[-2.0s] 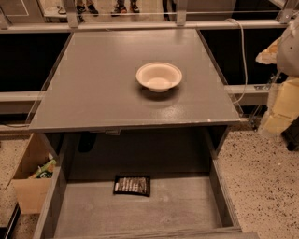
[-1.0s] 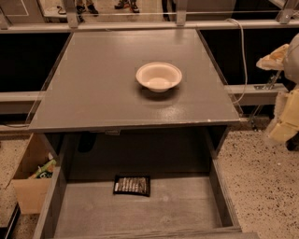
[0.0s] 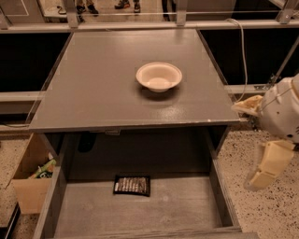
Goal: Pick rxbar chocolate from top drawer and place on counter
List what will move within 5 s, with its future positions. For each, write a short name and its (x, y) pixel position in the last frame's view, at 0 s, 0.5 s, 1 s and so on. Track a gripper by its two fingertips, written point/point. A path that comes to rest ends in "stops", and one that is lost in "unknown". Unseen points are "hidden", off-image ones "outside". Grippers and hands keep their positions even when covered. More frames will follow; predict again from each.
robot gripper with yellow fingers: (246, 187)/(232, 108) (234, 199)/(228, 121) (222, 212)/(223, 135) (213, 215)/(216, 141) (191, 223)/(195, 156) (170, 220)/(178, 159) (161, 215)/(172, 158) (159, 211)/(170, 157) (156, 208)/(168, 156) (146, 203)/(159, 153) (138, 203)/(153, 155)

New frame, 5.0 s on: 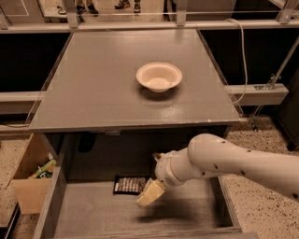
black rxbar chocolate bar: (132, 186) (132, 186) (132, 186) (132, 184) (132, 184) (133, 183) (134, 180) (136, 179) (138, 175) (140, 171) (141, 156)
robot gripper with yellow fingers: (138, 203)/(153, 155) (131, 209)/(149, 160) (128, 212)/(148, 163) (128, 211)/(148, 162) (128, 208)/(148, 162) (129, 201)/(145, 165) (132, 188)/(140, 171) (135, 188)/(142, 170) (138, 185)/(144, 166) (141, 181)/(146, 161) (142, 167)/(147, 145)

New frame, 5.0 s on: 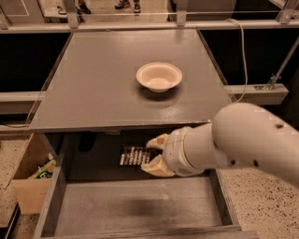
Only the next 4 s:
black rxbar chocolate bar: (141, 156) (129, 136) (106, 123) (90, 116) (93, 112) (96, 108) stops
robot gripper with yellow fingers: (142, 167)/(147, 145) (130, 147)/(134, 123) (107, 131)/(111, 109) (93, 123)/(96, 102) (96, 119)/(100, 100) (99, 114)/(105, 97) (100, 113)/(106, 97) (102, 116)/(109, 90) (103, 120)/(113, 83)

